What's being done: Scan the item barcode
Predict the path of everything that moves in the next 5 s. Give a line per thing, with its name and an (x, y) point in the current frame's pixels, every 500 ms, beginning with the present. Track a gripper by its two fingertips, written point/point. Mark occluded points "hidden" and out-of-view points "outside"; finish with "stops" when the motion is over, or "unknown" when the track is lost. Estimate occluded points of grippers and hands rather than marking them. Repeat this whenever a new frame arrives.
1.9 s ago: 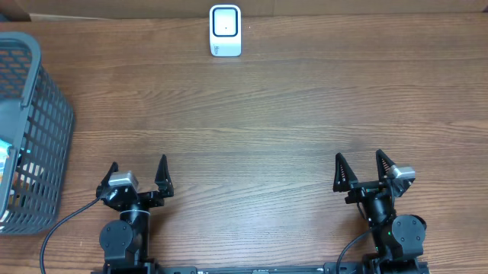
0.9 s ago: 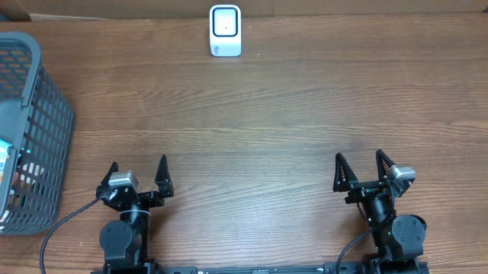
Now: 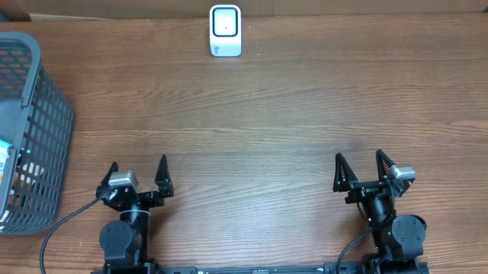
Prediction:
robot's left gripper: (117, 162)/(158, 157) (117, 162)/(158, 157) (108, 154)/(153, 151) (104, 109)/(153, 103) (104, 83)/(145, 67) outside outside outside/(7, 163) outside outside outside

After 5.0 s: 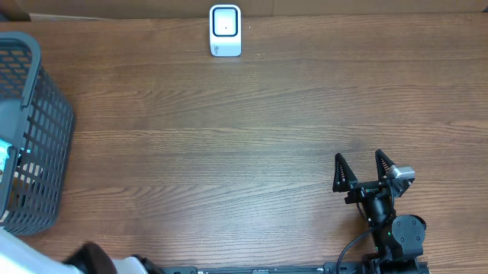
small orange packet: hidden (174, 79) (259, 106) (287, 131) stops
robot's left gripper: outside (176, 85)/(176, 85) (257, 109)/(257, 109) (271, 134)/(288, 129) (232, 87)/(261, 80) (17, 117)/(56, 77) outside outside outside/(17, 163) (3, 180)/(3, 179) outside

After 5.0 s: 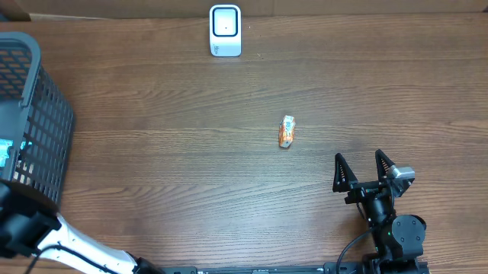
robot's left gripper: outside outside outside/(5, 158) outside/(20, 168) (11, 186)/(11, 186) outside outside outside/(7, 168) outside/(15, 176) (10, 199)/(15, 192) outside

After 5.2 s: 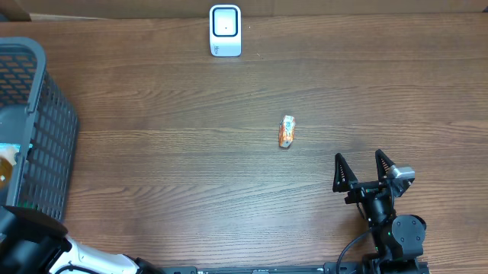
beige and brown snack pouch: (2, 164) (85, 98) (210, 78) (238, 112) (248, 123) (253, 129) stops
robot's left gripper: outside (27, 38)/(27, 38) (211, 82)/(211, 82) (242, 116)/(243, 116) (222, 128)/(257, 129) (149, 63)/(201, 55) outside outside outside/(14, 182) outside/(26, 187) (8, 230)/(33, 191)

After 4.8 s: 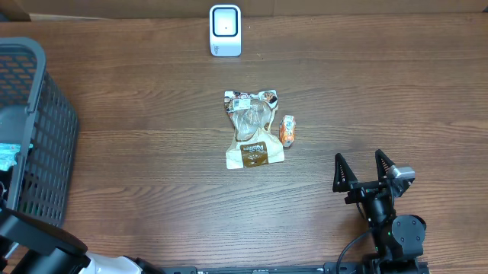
jar with green lid: hidden hidden hidden hidden hidden hidden (162, 98) (197, 117) (213, 134) (214, 143) (212, 151)
robot's left gripper: (3, 228)/(30, 189) (13, 231)/(35, 196) (19, 224)/(31, 204) (10, 221)/(22, 201) outside outside (102, 81)/(126, 72) (187, 116)/(208, 114) (196, 132)/(215, 130) (199, 140)/(218, 138) (193, 146)/(222, 141)

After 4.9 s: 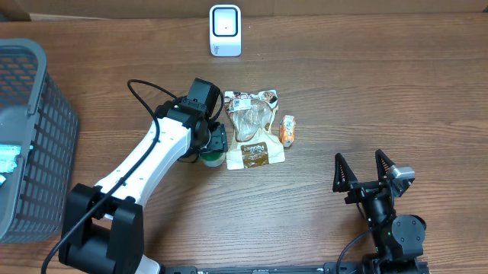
robot's left gripper: (194, 147)/(220, 143) (183, 115)/(219, 110) (21, 91)/(68, 60) outside outside/(11, 129) (4, 161)/(29, 133) (13, 167)/(34, 142) (10, 166)/(31, 141) (5, 165)/(27, 140) (7, 158)/(20, 143) (17, 163)/(17, 162)

